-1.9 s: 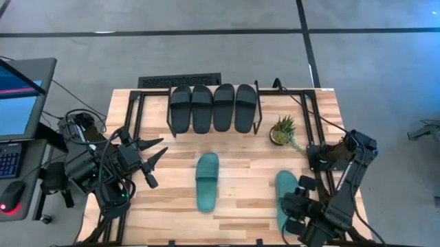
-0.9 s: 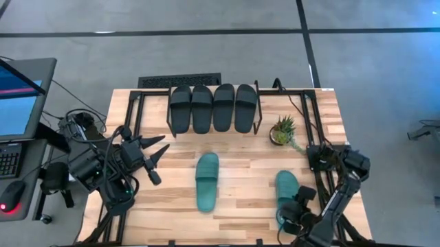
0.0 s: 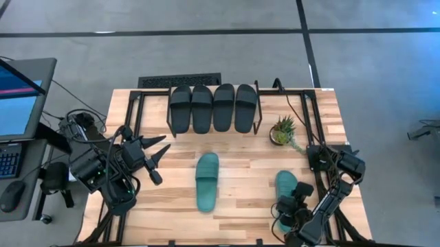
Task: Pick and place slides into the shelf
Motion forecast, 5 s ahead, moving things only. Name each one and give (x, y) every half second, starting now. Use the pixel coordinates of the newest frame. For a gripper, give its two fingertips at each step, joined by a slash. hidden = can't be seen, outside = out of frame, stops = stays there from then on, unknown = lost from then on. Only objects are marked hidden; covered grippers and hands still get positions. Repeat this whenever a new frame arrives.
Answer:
teal slide sandal: (287, 202) (286, 196) (280, 199) (270, 200) (260, 195) (251, 186) (243, 174) (239, 161) (236, 153) (233, 147) (233, 147)
robot's right gripper: (289, 197)/(292, 191) (289, 190)/(291, 187) (284, 188)/(285, 188) (275, 190)/(275, 190) (263, 186)/(263, 185) (253, 177)/(253, 177) (245, 165)/(245, 165) (240, 153)/(240, 153) (236, 144)/(236, 144) (233, 137)/(233, 137) (233, 139)/(233, 139)

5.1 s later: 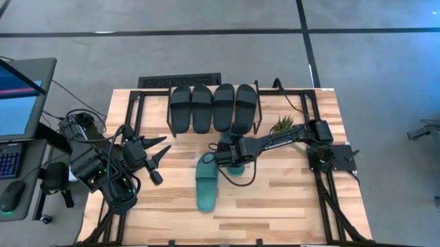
robot's right gripper: (233, 139)/(233, 139) (233, 143)/(233, 142) (234, 147)/(234, 144) (232, 148)/(233, 145) (233, 154)/(233, 151) (233, 174)/(233, 172) (231, 183)/(231, 181) (237, 187)/(237, 187) (234, 184)/(234, 184) (233, 183)/(233, 183) (232, 182)/(232, 179)

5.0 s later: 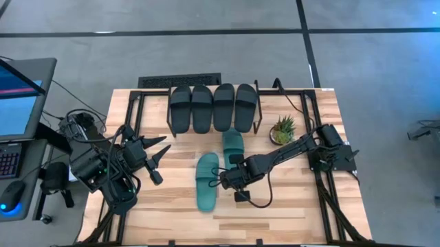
teal slide sandal: (234, 155) (234, 154) (233, 150) (232, 142) (232, 131) (232, 125) stops
robot's right gripper: (232, 182)/(232, 178) (235, 182)/(234, 178) (235, 176)/(235, 172) (234, 167)/(234, 163) (231, 157)/(231, 153) (233, 149)/(233, 145) (231, 150)/(231, 146) (233, 159)/(233, 155) (230, 158)/(230, 154) (229, 152)/(229, 148) (229, 150)/(229, 146)

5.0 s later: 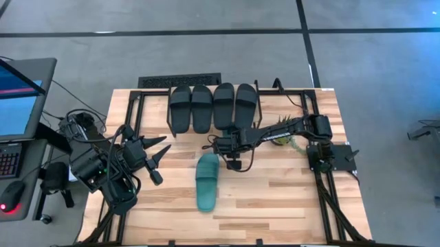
robot's right gripper: (229, 151)/(229, 146) (231, 151)/(231, 147) (230, 150)/(230, 146) (227, 150)/(228, 146) (227, 148)/(227, 145) (229, 149)/(229, 146) (228, 152)/(228, 149) (227, 146)/(227, 144) (225, 148)/(225, 148) (222, 149)/(222, 149) (218, 157)/(218, 157)

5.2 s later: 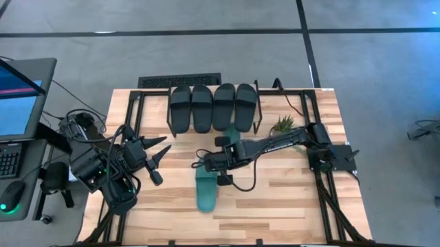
robot's left gripper: (167, 138)/(172, 144) (167, 138)/(172, 144) (168, 138)/(172, 144) (168, 140)/(172, 146) (167, 145)/(171, 152) (166, 148)/(169, 155) (173, 159)/(176, 166) (200, 168)/(202, 174) (211, 173)/(211, 178) (206, 176)/(206, 181) (207, 175)/(208, 178)
robot's right gripper: (216, 161)/(216, 161) (217, 165)/(217, 160) (217, 176)/(217, 170) (214, 183)/(214, 177) (211, 185)/(211, 179) (208, 187)/(209, 181) (206, 182)/(207, 177) (262, 170)/(262, 163) (305, 153)/(305, 146) (306, 158)/(306, 150) (327, 168)/(325, 160)

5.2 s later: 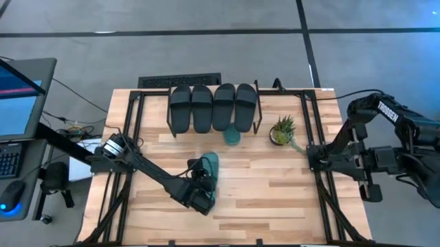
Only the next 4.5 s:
teal slide sandal: (207, 181) (207, 175) (209, 162) (211, 148) (212, 144) (211, 145) (211, 146) (211, 146) (211, 146) (211, 142)
robot's left gripper: (207, 173)/(208, 176) (206, 167)/(206, 168) (208, 154)/(208, 154) (207, 137)/(207, 138) (211, 136)/(211, 137) (210, 136)/(211, 140) (212, 151)/(213, 155) (213, 170)/(214, 174) (213, 171)/(213, 175) (212, 164)/(212, 168)

